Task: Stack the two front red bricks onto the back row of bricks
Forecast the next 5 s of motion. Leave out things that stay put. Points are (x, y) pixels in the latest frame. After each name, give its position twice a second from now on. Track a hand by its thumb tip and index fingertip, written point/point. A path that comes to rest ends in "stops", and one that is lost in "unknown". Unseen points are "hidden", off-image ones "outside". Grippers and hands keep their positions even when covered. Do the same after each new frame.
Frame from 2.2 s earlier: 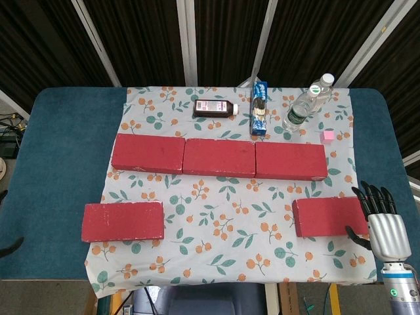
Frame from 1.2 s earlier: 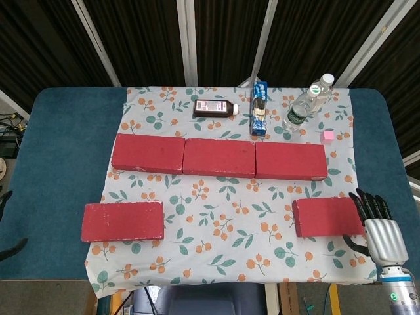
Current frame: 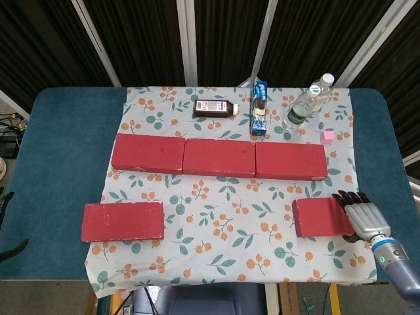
red brick: (333, 217) (332, 216) (328, 215) (326, 215) (325, 215) (325, 215) (326, 216) (330, 193) (291, 172) (253, 156) (249, 147)
left robot hand: (28, 240)/(14, 192) (30, 240)/(17, 192) (29, 239)/(15, 192) (28, 239)/(12, 192) (27, 239)/(11, 193) (27, 240)/(10, 193) (28, 240)/(11, 194) (29, 238)/(13, 192) (25, 233)/(7, 188) (23, 230)/(4, 186) (20, 229)/(0, 186)
right robot hand: (343, 236)/(332, 194) (340, 237)/(329, 196) (334, 237)/(324, 195) (330, 235)/(319, 194) (327, 234)/(314, 193) (323, 234)/(310, 193) (324, 236)/(310, 195) (325, 215)/(313, 171) (286, 193)/(273, 149) (246, 174)/(237, 133) (239, 164)/(236, 123)

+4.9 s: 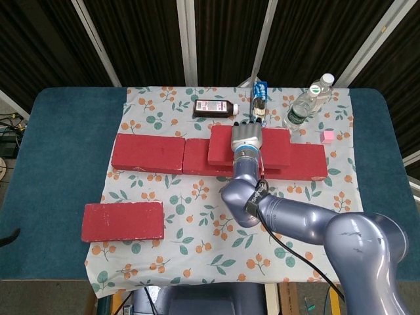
left robot hand: (20, 229)/(0, 186) (20, 230)/(0, 186) (22, 230)/(1, 186) (22, 230)/(1, 186) (22, 230)/(1, 186) (22, 230)/(3, 186) (23, 227)/(2, 184) (33, 232)/(13, 185) (45, 237)/(31, 189) (55, 238)/(47, 189) (78, 235)/(79, 187)
right robot hand: (239, 163)/(236, 123) (240, 165)/(237, 125) (239, 169)/(235, 130) (239, 169)/(235, 130) (239, 169)/(234, 129) (240, 169)/(236, 128) (241, 167)/(234, 122) (288, 190)/(287, 141) (330, 219)/(338, 171) (342, 242)/(350, 197) (343, 241)/(352, 197)

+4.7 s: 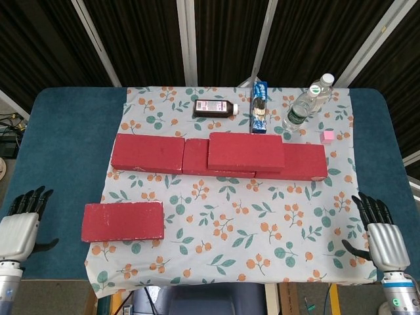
red brick: (123, 222) (123, 222) (123, 222) (123, 222) (123, 222) (123, 222) (122, 221) (123, 216) (130, 201) (148, 175) (155, 144)
left robot hand: (58, 239)/(53, 190) (91, 232)/(96, 185) (115, 242)/(127, 196) (117, 245)/(129, 201) (119, 243)/(129, 200) (116, 242)/(124, 198) (115, 241)/(124, 197) (114, 236)/(125, 192) (121, 221)/(132, 179) (136, 196)/(149, 153) (145, 161)/(157, 121)

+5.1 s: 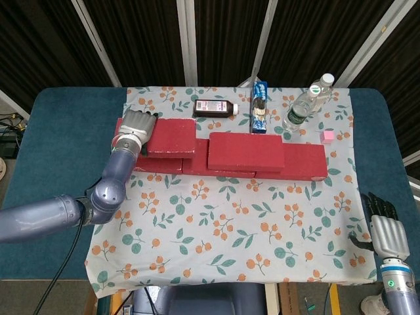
red brick: (156, 138) (167, 143) (170, 145) (172, 146) stops
left robot hand: (146, 154)/(157, 114) (159, 157)/(173, 120) (161, 159)/(175, 122) (162, 161)/(177, 124) (164, 162)/(178, 126) (165, 164)/(178, 127) stops

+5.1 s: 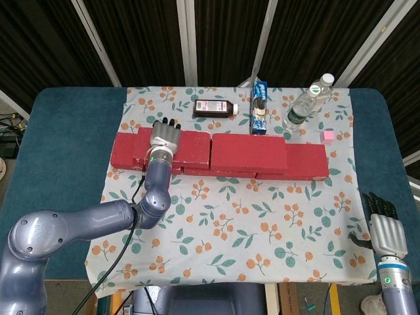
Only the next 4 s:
left robot hand: (167, 165)/(179, 124) (156, 158)/(169, 116) (116, 164)/(123, 121) (111, 169)/(119, 130) (120, 174)/(129, 137) (125, 176)/(135, 139) (127, 177)/(138, 139) (126, 177)/(136, 141) (115, 178)/(123, 138)

